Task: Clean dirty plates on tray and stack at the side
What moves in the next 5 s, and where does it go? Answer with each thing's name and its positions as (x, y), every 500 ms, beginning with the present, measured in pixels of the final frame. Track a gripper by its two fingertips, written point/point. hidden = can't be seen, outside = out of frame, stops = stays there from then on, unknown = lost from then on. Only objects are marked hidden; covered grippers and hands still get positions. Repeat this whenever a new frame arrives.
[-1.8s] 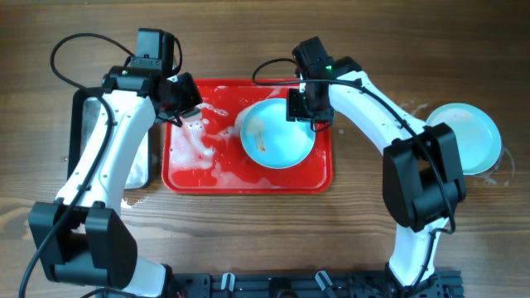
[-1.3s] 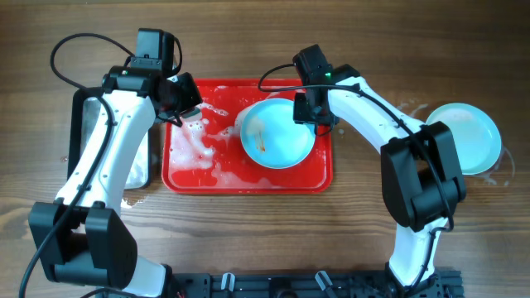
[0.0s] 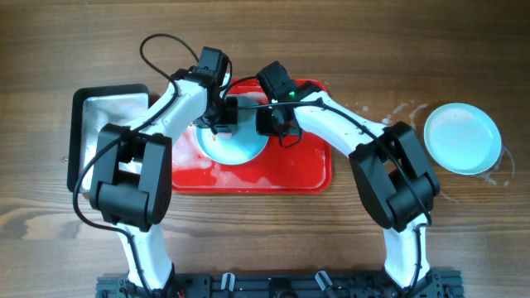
pink sponge: (224, 126) (211, 135) (226, 121) (209, 117) (218, 109) (224, 117) (202, 124) (181, 130) (189, 129) (204, 133) (199, 128)
robot's left gripper: (227, 122)/(227, 122) (211, 134)/(211, 134) (225, 138)/(225, 138) (201, 113)/(202, 113) (208, 97)/(208, 97) (229, 118)/(229, 118) (201, 122)/(201, 122) (188, 151)/(189, 151) (186, 122)/(187, 122) (217, 138)/(217, 138) (190, 128)/(191, 128)
robot's right gripper: (268, 130)/(268, 130) (267, 130)/(267, 130) (267, 130)/(267, 130) (263, 129)/(263, 129) (263, 131)/(263, 131) (263, 131)/(263, 131) (262, 130)/(263, 130) (256, 135)/(256, 135) (261, 133)/(261, 133) (267, 129)/(267, 129) (259, 131)/(259, 131)

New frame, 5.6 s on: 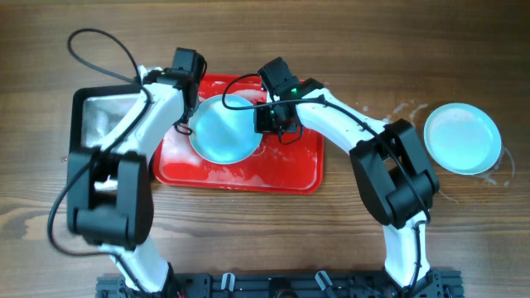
light blue plate: (226, 129) (225, 128) (222, 125) (220, 121) (219, 117) (218, 112) (218, 116) (219, 120) stops
pink sponge: (185, 113) (187, 117) (198, 121) (204, 121) (206, 119) (208, 118) (216, 122) (222, 126) (196, 124) (183, 123) (169, 122)
robot's left gripper: (155, 118)/(155, 118) (175, 123)/(176, 122) (182, 119)/(182, 119) (215, 126)/(215, 127) (192, 104)/(192, 104) (197, 94)/(197, 94) (202, 135)/(202, 135) (231, 131)/(231, 131) (203, 126)/(204, 126) (202, 142)/(202, 142) (184, 127)/(184, 127)
robot's right gripper: (262, 129)/(263, 129) (250, 124)/(268, 126) (255, 129)/(256, 129) stops

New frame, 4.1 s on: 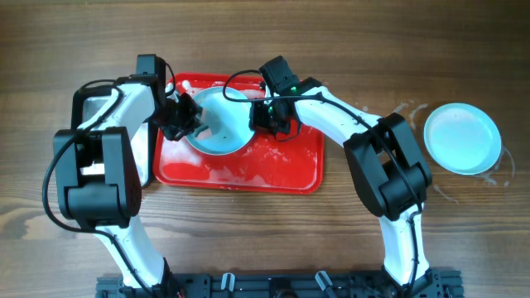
light blue plate: (219, 121) (219, 122) (219, 123) (230, 124) (257, 113) (338, 83) (430, 109) (448, 123) (460, 135) (464, 138) (465, 137)
pink sponge: (195, 124) (181, 123) (167, 121) (159, 124) (160, 129) (163, 127) (200, 124) (203, 131) (204, 137) (167, 140) (123, 141)
robot's left gripper: (203, 128)/(203, 127) (201, 145)/(201, 145) (181, 122)/(181, 122) (160, 120)/(161, 120) (160, 124)/(160, 124) (165, 124)/(165, 124) (201, 117)/(201, 117) (208, 123)/(208, 123) (206, 129)/(206, 128) (140, 122)/(140, 122) (94, 145)/(123, 119)
robot's right gripper: (254, 130)/(254, 130) (254, 130)/(255, 130) (254, 130)/(255, 130) (258, 131)/(258, 131) (289, 122)/(289, 122) (370, 99)/(370, 100) (456, 139)/(456, 139) (484, 172)/(485, 177) (462, 144)/(469, 163) (334, 90)/(355, 98) (305, 110)/(325, 118)

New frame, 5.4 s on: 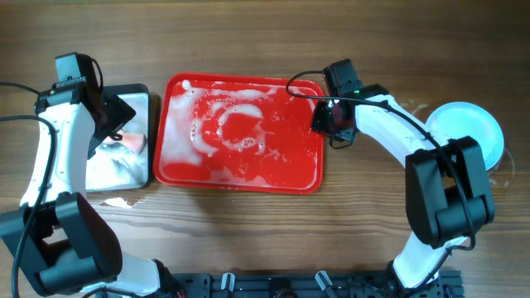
red tray: (239, 133) (238, 133) (237, 134) (251, 130) (277, 122) stops
robot's left gripper: (94, 145)/(123, 118) (97, 145)/(127, 117) (98, 145)/(128, 117) (98, 144)/(128, 117) (98, 142)/(127, 115) (103, 140)/(132, 113) (100, 131)/(132, 98) stops
robot's right gripper: (317, 127)/(327, 131) (317, 129)/(322, 130) (317, 131)/(322, 131) (330, 132)/(331, 132) (358, 115)/(362, 116) (367, 97)/(383, 98) (417, 74)/(477, 75) (431, 107)/(495, 108) (400, 122)/(450, 122) (377, 149)/(418, 147) (373, 152)/(413, 151)

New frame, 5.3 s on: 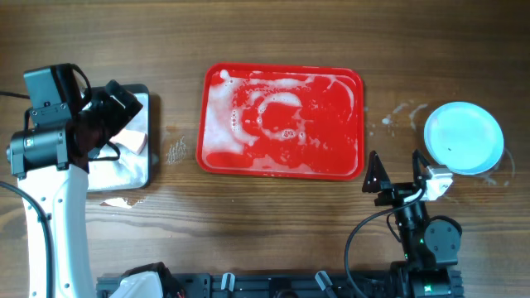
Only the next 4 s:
robot's left gripper: (101, 131)/(133, 98) (104, 130)/(137, 98) (98, 125)/(138, 101) (117, 150)/(156, 143) (124, 153)/(169, 152) (131, 159)/(175, 158) stops

